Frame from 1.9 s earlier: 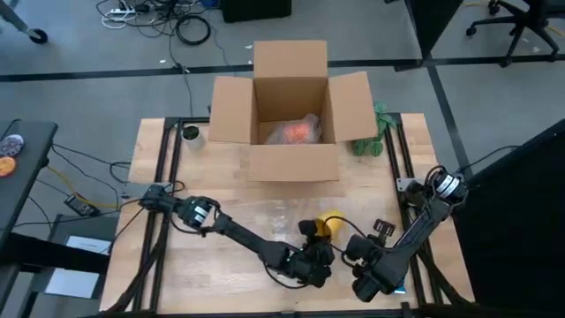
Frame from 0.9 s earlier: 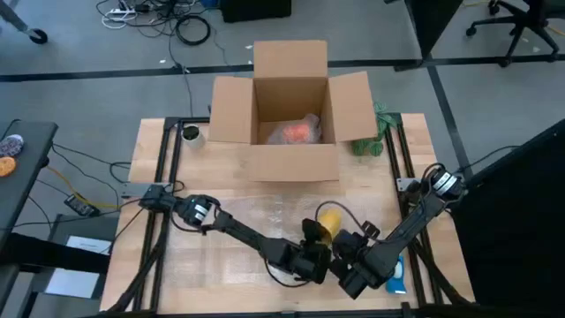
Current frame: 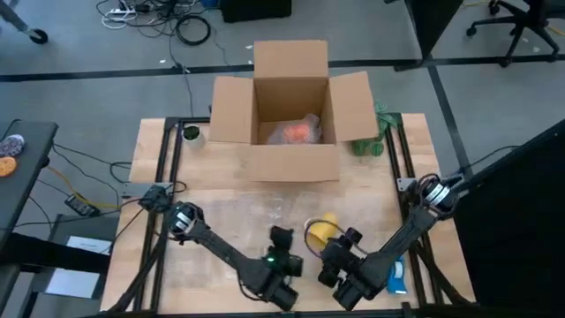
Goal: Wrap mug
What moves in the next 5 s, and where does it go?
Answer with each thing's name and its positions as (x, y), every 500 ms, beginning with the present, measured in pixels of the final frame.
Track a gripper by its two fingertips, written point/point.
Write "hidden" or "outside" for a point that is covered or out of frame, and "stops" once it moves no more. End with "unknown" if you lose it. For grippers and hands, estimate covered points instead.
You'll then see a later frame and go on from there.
yellow mug: (323, 228) (319, 223) (316, 221) stops
left gripper: (289, 250)/(297, 259) (275, 247)/(282, 256) (271, 246)/(278, 254) (250, 239)/(255, 250) (260, 245)/(261, 251) (247, 254)/(247, 260) (245, 248)/(245, 254) (248, 245)/(247, 250) (252, 232)/(252, 237) (252, 232)/(252, 237) (252, 237)/(251, 242)
right gripper: (324, 250)/(332, 240) (325, 246)/(331, 236) (317, 244)/(323, 237) (305, 251)/(311, 245) (291, 247)/(296, 241) (276, 246)/(280, 238) (276, 259)/(282, 253) (279, 252)/(285, 246) (288, 245)/(294, 239) (310, 234)/(316, 229) (308, 236)/(314, 231)

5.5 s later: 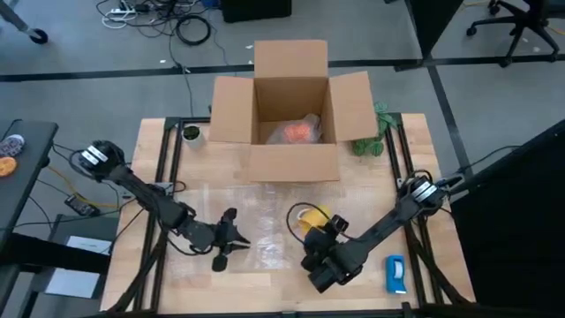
left gripper: (251, 243)/(250, 247) (248, 243)/(248, 247) (246, 242)/(246, 247) (251, 233)/(251, 238) (254, 227)/(255, 233) (258, 225)/(259, 230) (263, 219)/(264, 224) (265, 231)/(266, 236) (263, 245)/(263, 249) stops
right gripper: (306, 238)/(313, 232) (314, 228)/(324, 220) (311, 227)/(321, 218) (310, 225)/(320, 217) (309, 225)/(319, 216) (307, 226)/(318, 217) (305, 225)/(315, 217) (312, 231)/(323, 216) (318, 234)/(327, 214) stops

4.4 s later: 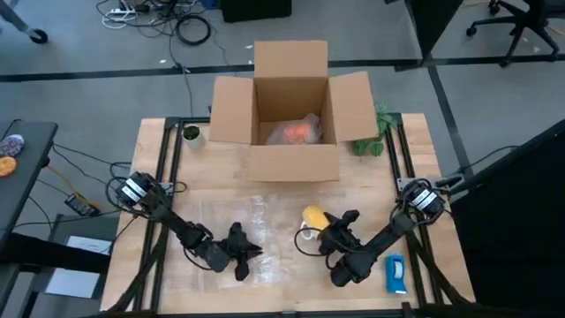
left gripper: (263, 248)/(263, 253) (263, 245)/(264, 249) (269, 240)/(269, 245) (273, 237)/(274, 241) (273, 237)/(274, 242) (273, 238)/(274, 242) (280, 233)/(281, 238) (289, 228)/(290, 232) (305, 216)/(307, 222) (309, 216)/(311, 222) (311, 216)/(312, 222)
right gripper: (318, 233)/(324, 212) (316, 231)/(322, 210) (323, 237)/(331, 217) (331, 238)/(341, 223) (346, 231)/(354, 218) (361, 224)/(368, 213) (352, 229)/(356, 218) (341, 235)/(343, 223) (321, 246)/(327, 231) (335, 234)/(340, 221) (360, 234)/(364, 223)

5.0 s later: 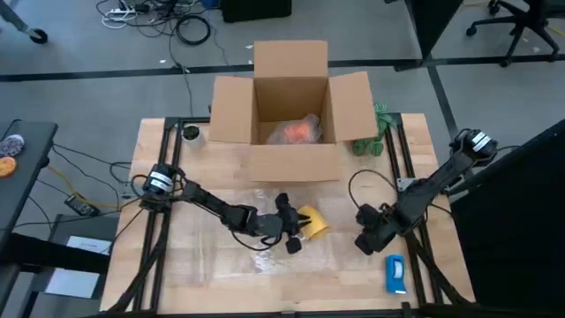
clear bubble wrap sheet: (281, 233) (281, 233) (281, 233) (280, 233) (275, 231) (269, 219) (268, 225) (271, 232) stops
right gripper: (360, 234)/(364, 223) (349, 237)/(353, 229) (350, 231)/(353, 226) (356, 224)/(359, 220) (337, 237)/(338, 234) (313, 246)/(313, 242) (311, 237)/(312, 233) (324, 234)/(326, 230) (342, 242)/(344, 238) (343, 246)/(345, 242) (323, 239)/(325, 235)

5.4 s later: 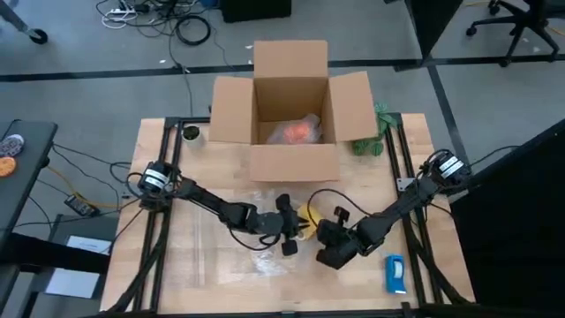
left gripper: (309, 221)/(310, 226) (313, 239)/(313, 244) (313, 275)/(313, 279) (315, 276)/(315, 280) (316, 276)/(316, 281) (320, 265)/(320, 269) (325, 250)/(326, 254) (329, 247)/(330, 251) (328, 246)/(328, 249) (308, 216)/(310, 220) (306, 210)/(307, 213)
right gripper: (318, 233)/(320, 230) (320, 233)/(322, 230) (324, 234)/(327, 231) (330, 243)/(333, 239) (336, 252)/(339, 247) (328, 246)/(331, 241) (316, 237)/(320, 231) (350, 261)/(354, 253) (326, 240)/(329, 234) (314, 233)/(318, 229) (309, 227)/(313, 222)

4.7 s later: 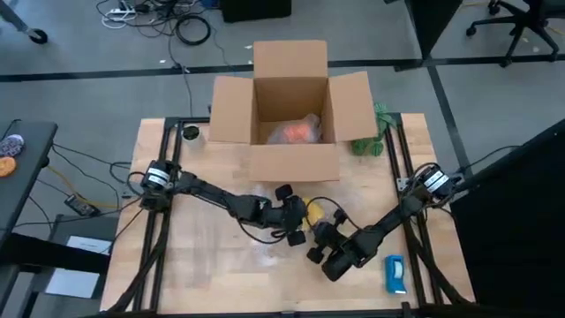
right gripper: (311, 231)/(315, 226) (307, 224)/(312, 220) (309, 227)/(313, 222) (310, 229)/(314, 224) (310, 228)/(314, 223) (311, 231)/(314, 226) (315, 234)/(318, 230) (337, 226)/(340, 222) (316, 230)/(319, 225) (310, 223)/(313, 219) (322, 230)/(325, 226)

